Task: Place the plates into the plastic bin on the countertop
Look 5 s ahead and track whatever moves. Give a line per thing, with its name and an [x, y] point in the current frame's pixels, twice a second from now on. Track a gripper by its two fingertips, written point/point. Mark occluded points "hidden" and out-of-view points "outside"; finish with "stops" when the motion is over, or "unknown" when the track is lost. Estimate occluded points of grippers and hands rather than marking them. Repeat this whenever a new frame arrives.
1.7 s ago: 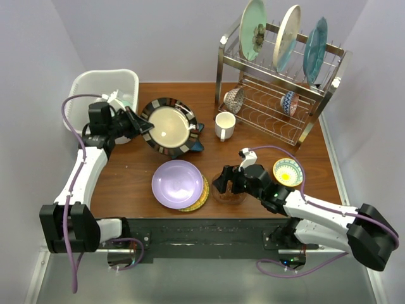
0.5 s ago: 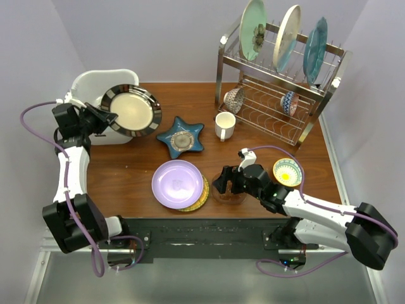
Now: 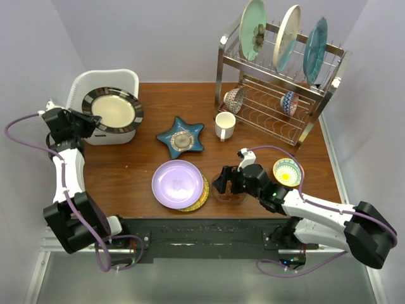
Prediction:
cream plate with dark striped rim: [113, 110] [105, 114] [102, 115] [99, 114] [99, 112] [103, 109] [105, 107] [105, 108] [108, 107] [109, 106] [111, 105]
robot's left gripper: [98, 118]/[99, 118] [93, 123]/[93, 123] [91, 126]/[91, 126] [88, 127]/[88, 126] [89, 123]/[89, 123] [94, 115]/[94, 115] [96, 112]/[96, 112] [95, 114]/[96, 112] [98, 117]/[102, 113] [95, 117]/[102, 112] [94, 118]/[102, 112]

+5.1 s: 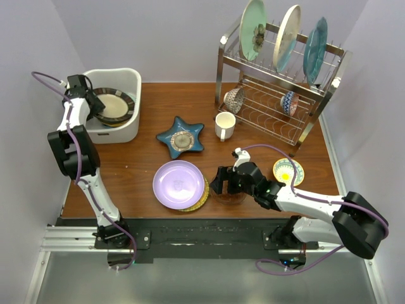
robot's left gripper: [94, 117]/[102, 112] [94, 118]/[102, 113] [90, 127]/[107, 119] [97, 130]/[117, 124] [95, 108]/[117, 101] [126, 107]/[146, 104] [156, 128]/[172, 127] [162, 147]/[176, 144] [165, 154]/[178, 150] [169, 154]/[175, 152] [172, 150]/[172, 150]

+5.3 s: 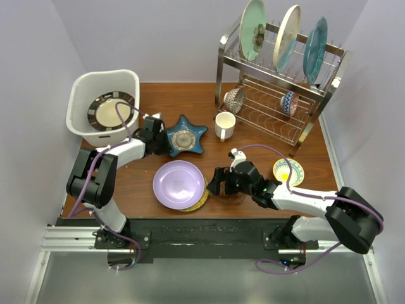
blue star-shaped dish: [184, 137] [182, 136] [180, 134] [179, 130] [178, 126] [176, 122] [174, 118] [163, 114] [152, 109] [139, 107] [121, 104]
robot's left gripper: [171, 150]/[171, 150] [170, 147]/[170, 147] [167, 146]/[167, 146] [166, 139]/[166, 139] [164, 138]/[164, 138] [163, 135]/[163, 135] [159, 130]/[159, 130] [147, 126]/[147, 126] [139, 123]/[139, 123] [127, 122]/[127, 122] [112, 118]/[112, 118]

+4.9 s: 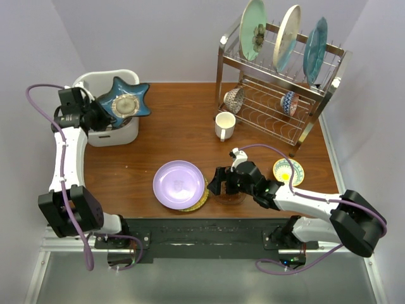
blue star-shaped dish: [124, 103] [114, 105] [108, 109] [105, 110] [106, 108] [111, 109] stops
robot's left gripper: [115, 119]/[115, 119] [106, 122]/[106, 122] [101, 126]/[101, 126] [99, 127]/[99, 127] [100, 123]/[100, 123] [104, 122]/[105, 120] [100, 119]/[109, 111] [95, 111]/[108, 99] [107, 105]/[123, 95] [122, 131]/[137, 126] [136, 164]/[146, 160]

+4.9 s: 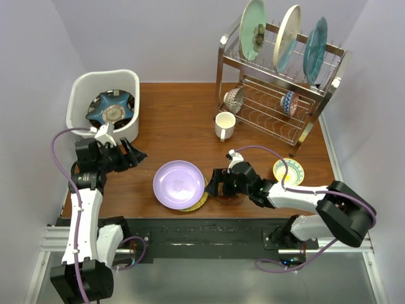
purple plate: [178, 184] [178, 184] [178, 184] [180, 185] [181, 183] [179, 177] [177, 164] [176, 150] [174, 133] [164, 119] [149, 109]
robot's left gripper: [133, 159]/[146, 155] [141, 176]/[149, 172] [151, 184]/[158, 182] [158, 185]/[158, 185] [157, 184]/[157, 184] [154, 177]/[154, 177] [152, 165]/[152, 165] [151, 151]/[151, 151] [150, 136]/[150, 136] [140, 123]/[140, 123] [125, 114]/[125, 114]

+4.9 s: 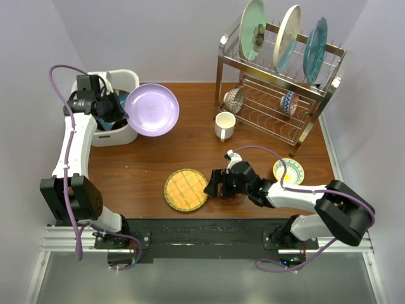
purple plate: [151, 110] [137, 103] [124, 98] [111, 95] [105, 97] [105, 105] [107, 109] [109, 112] stops
robot's left gripper: [127, 116]/[127, 116] [114, 112]/[114, 112] [103, 110]/[103, 110] [91, 109]/[91, 109] [86, 111]/[86, 111] [86, 119]/[86, 119] [87, 120]/[88, 120] [86, 120]/[92, 114] [87, 108]/[103, 96] [112, 106]/[130, 98] [144, 135]/[161, 133]

